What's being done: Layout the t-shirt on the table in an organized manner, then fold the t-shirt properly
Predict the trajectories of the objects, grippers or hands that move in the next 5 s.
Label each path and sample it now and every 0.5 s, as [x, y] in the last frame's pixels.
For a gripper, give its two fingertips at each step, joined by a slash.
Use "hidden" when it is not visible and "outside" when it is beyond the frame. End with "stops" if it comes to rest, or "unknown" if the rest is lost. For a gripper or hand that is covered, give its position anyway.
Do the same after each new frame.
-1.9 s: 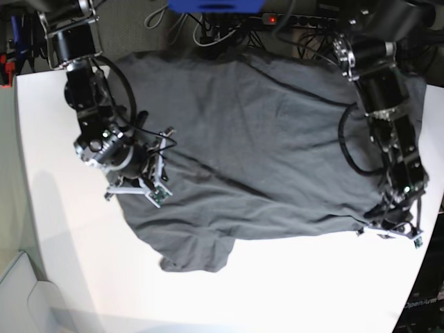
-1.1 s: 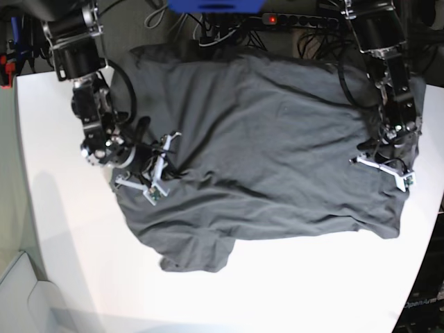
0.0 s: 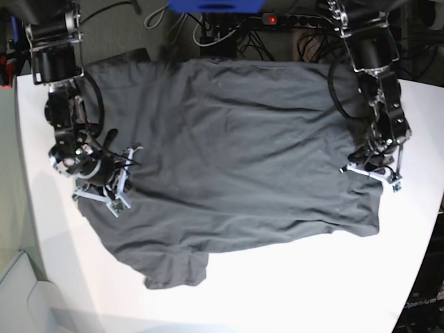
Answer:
gray t-shirt: [221, 157] [220, 157] [216, 160] [216, 160] [218, 164] [223, 170] [225, 175] stops
robot's left gripper: [366, 169]/[365, 169] [362, 193]/[362, 193] [364, 212]/[363, 213] [381, 225]/[381, 225] [345, 175]/[345, 175] [349, 161]/[349, 161] [356, 176]/[355, 176] [362, 201]/[362, 201] [358, 228]/[358, 228] [365, 228]/[365, 228] [365, 227]/[365, 227]
robot's right gripper: [131, 185]/[130, 186] [133, 157]/[132, 158] [131, 138]/[131, 139] [122, 148]/[122, 149] [124, 139]/[123, 139] [130, 144]/[130, 144] [134, 166]/[133, 167] [124, 185]/[123, 186] [130, 210]/[130, 210] [114, 232]/[113, 233] [124, 239]/[123, 239]

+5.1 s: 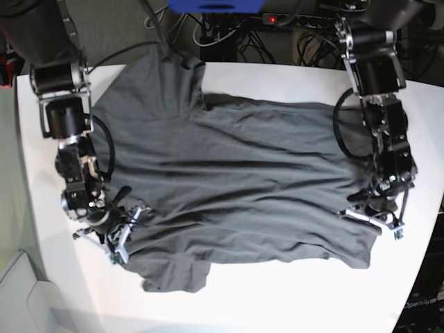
robot's left gripper: [366, 221]/[366, 221] [387, 168]/[387, 168] [414, 131]/[387, 138] [416, 112]/[390, 120] [403, 112]/[377, 120] [388, 121]/[378, 125] [380, 124]/[378, 124] [383, 122]/[382, 122] [383, 122]/[382, 122] [390, 129]/[389, 129] [413, 128]/[411, 128]
robot's right gripper: [129, 236]/[128, 236] [133, 197]/[131, 198] [115, 135]/[93, 143] [116, 109]/[94, 117] [116, 110]/[94, 118] [117, 105]/[95, 113] [116, 104]/[95, 111] [114, 101]/[93, 107] [111, 106]/[109, 107] [97, 114]/[95, 115] [76, 112]/[74, 113]

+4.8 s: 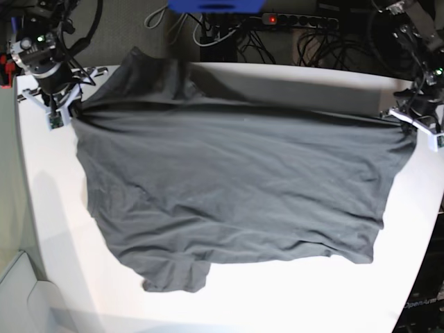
gray t-shirt: [228, 172] [225, 171] [223, 169] [225, 180] [225, 195] [228, 198] stops
robot's left gripper: [408, 131]/[406, 131] [413, 129]/[412, 130] [417, 123]/[416, 123] [425, 148]/[424, 148] [424, 169]/[423, 170] [417, 177]/[416, 177] [408, 180]/[407, 180] [403, 175]/[402, 176] [416, 177]/[393, 188] [408, 157]/[381, 168] [396, 151]/[371, 163]
robot's right gripper: [81, 112]/[79, 112] [62, 108]/[60, 108] [61, 106]/[59, 106] [59, 125]/[57, 126] [65, 166]/[63, 167] [81, 185]/[79, 185] [88, 199]/[87, 200] [101, 198]/[100, 198] [109, 205]/[94, 211] [97, 178]/[81, 183] [99, 167]/[83, 173]

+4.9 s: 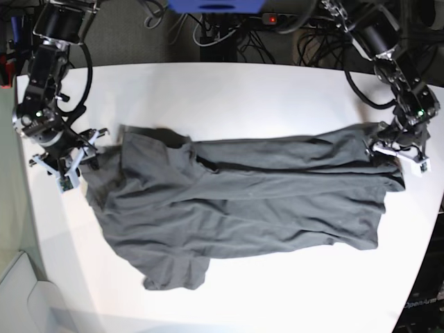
gray t-shirt: [231, 198] [231, 198] [231, 198] [231, 198] [233, 197] [235, 179] [237, 157] [237, 145] stops
robot's left gripper: [399, 151]/[373, 163] [400, 151]/[375, 163] [388, 163]/[362, 173] [375, 167]/[373, 167] [376, 165]/[375, 165] [387, 153]/[386, 153] [394, 128]/[393, 128] [392, 119]/[390, 119] [400, 116]/[385, 119] stops
robot's right gripper: [99, 167]/[83, 172] [95, 163]/[79, 169] [97, 162]/[77, 169] [97, 165]/[73, 172] [105, 165]/[88, 169] [93, 138]/[91, 139] [93, 102]/[91, 103] [85, 95]/[80, 97] [94, 90]/[74, 94] [149, 70]/[130, 78] [153, 68]/[135, 75]

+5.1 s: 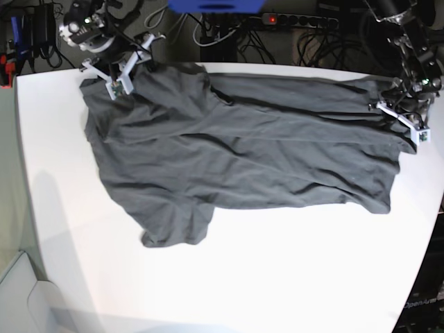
robot's left gripper: [399, 116]/[384, 119] [399, 116]/[384, 119] [399, 117]/[384, 119] [399, 115]/[385, 117] [403, 114]/[384, 117] [423, 109]/[396, 116] [432, 167]/[405, 177] [416, 206]/[390, 215] [389, 207]/[363, 212] [388, 199]/[364, 208] [386, 202]/[364, 210]
robot's right gripper: [154, 69]/[136, 75] [142, 85]/[140, 85] [151, 140]/[150, 140] [147, 174]/[146, 175] [153, 158]/[136, 165] [153, 158]/[135, 166] [140, 195]/[123, 203] [134, 210]/[120, 215] [129, 203]/[115, 208] [137, 195]/[123, 198] [137, 195]/[123, 198]

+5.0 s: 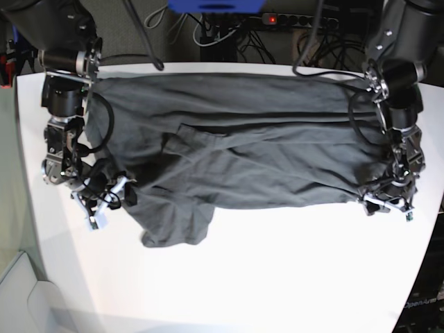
gray t-shirt: [239, 146] [239, 146] [237, 145] [241, 150] [246, 151] [244, 143] [242, 133] [240, 122] [235, 118] [231, 117] [229, 114]
robot's left gripper: [386, 202]/[364, 210] [375, 203]/[374, 204] [375, 195]/[374, 196] [388, 206]/[387, 206] [399, 203]/[398, 203] [404, 184]/[403, 184] [406, 173]/[404, 174] [411, 139]/[409, 139] [403, 116]/[402, 117] [395, 109]/[394, 109] [405, 111]/[389, 116]
robot's right gripper: [137, 195]/[123, 198] [133, 194]/[128, 195] [123, 192]/[121, 192] [112, 217]/[110, 218] [105, 211]/[103, 211] [100, 182]/[98, 183] [105, 157]/[103, 158] [104, 156]/[102, 157] [107, 145]/[106, 146] [111, 126]/[109, 127] [112, 114]/[109, 116]

